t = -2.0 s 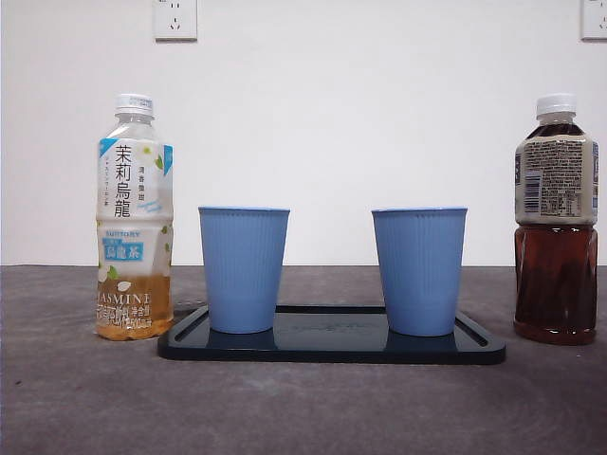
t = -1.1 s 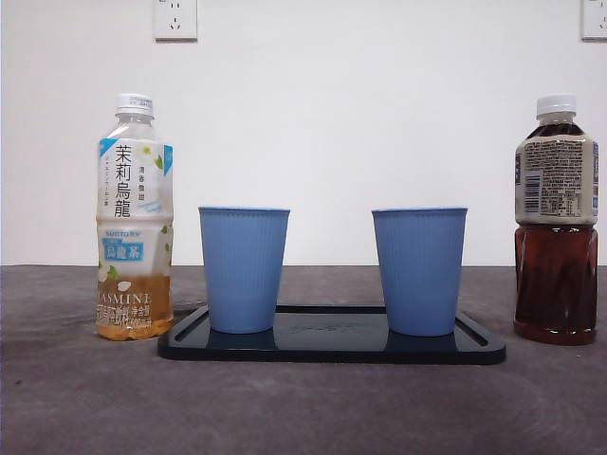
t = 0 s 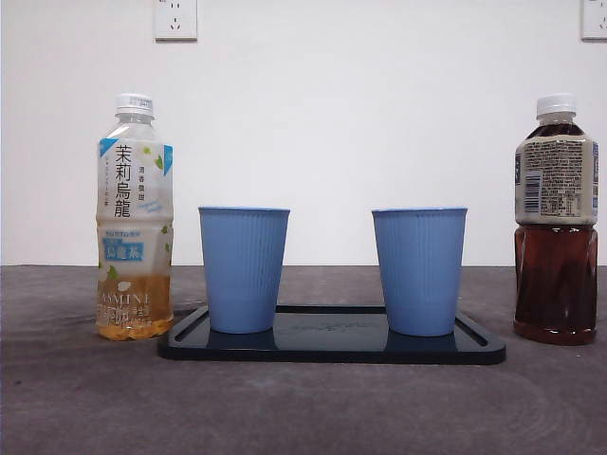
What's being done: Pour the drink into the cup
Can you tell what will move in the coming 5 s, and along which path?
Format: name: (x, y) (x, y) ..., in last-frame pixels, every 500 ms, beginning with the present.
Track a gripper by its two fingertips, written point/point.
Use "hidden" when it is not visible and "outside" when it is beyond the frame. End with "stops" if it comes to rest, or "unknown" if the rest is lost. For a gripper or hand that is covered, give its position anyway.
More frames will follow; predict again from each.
dark tea bottle: (556, 224) (556, 224) (556, 224) (556, 224) (556, 224) (556, 224) (557, 224) (558, 211) (552, 149) (560, 101) (550, 148)
right gripper: outside outside outside outside (541, 149)/(605, 166) (512, 189)/(605, 202) (507, 217)/(594, 227) (518, 217)/(578, 222) (517, 162)/(573, 157) (548, 134)/(581, 117) (560, 187)/(562, 170)

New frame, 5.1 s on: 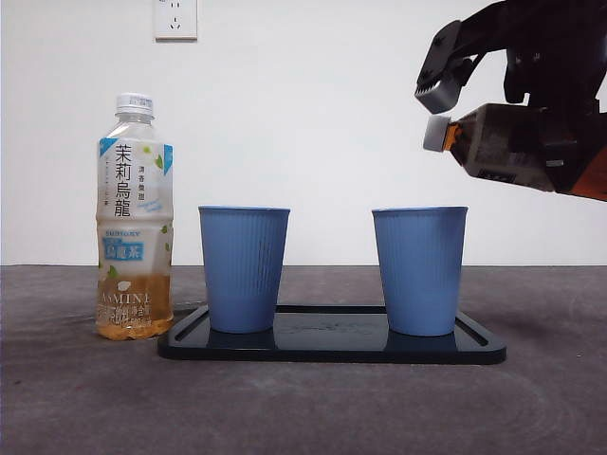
dark tea bottle: (548, 154) (556, 156) (556, 157) (548, 160) (587, 96) (570, 171) (549, 220) (543, 224) stops
right gripper: (561, 193)/(560, 176) (572, 192)/(548, 175) (572, 193)/(549, 176) (553, 197)/(542, 179) (566, 131)/(596, 121) (533, 186)/(586, 178) (511, 227)/(567, 223) (502, 209)/(569, 209) (499, 159)/(587, 163) (526, 82)/(605, 87) outside

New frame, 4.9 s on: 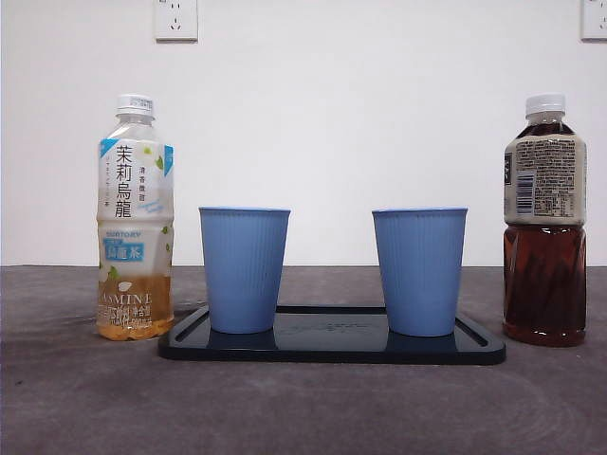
jasmine tea bottle: (135, 222) (135, 222) (135, 222) (135, 222) (135, 222) (135, 222) (125, 207) (64, 99) (45, 121) (69, 138) (78, 138)
left gripper: outside (81, 68)/(0, 104) (109, 140)/(22, 174) (162, 182)/(83, 207) (182, 205)/(108, 221) (174, 211)/(116, 222) (163, 197)/(107, 206) (108, 102)/(56, 98) (69, 146)/(38, 129) (83, 171)/(68, 154) (86, 176)/(87, 161)

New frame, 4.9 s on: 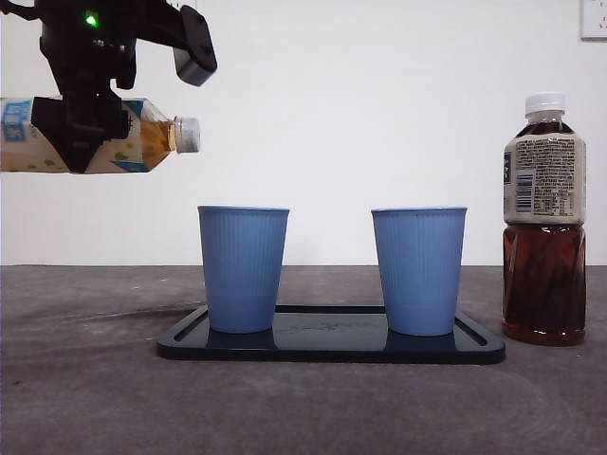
jasmine tea bottle: (70, 135) (98, 145) (96, 143) (101, 143) (95, 104) (88, 116) (96, 172) (116, 208) (117, 221) (114, 221) (105, 222)
left gripper: (78, 173)/(78, 158) (105, 183)/(110, 167) (102, 182)/(121, 168) (109, 181)/(126, 166) (128, 129)/(99, 104) (135, 125)/(75, 106) (138, 171)/(76, 172) (153, 204)/(94, 209) (155, 215)/(94, 220) (157, 208)/(83, 214) (145, 147)/(57, 158)

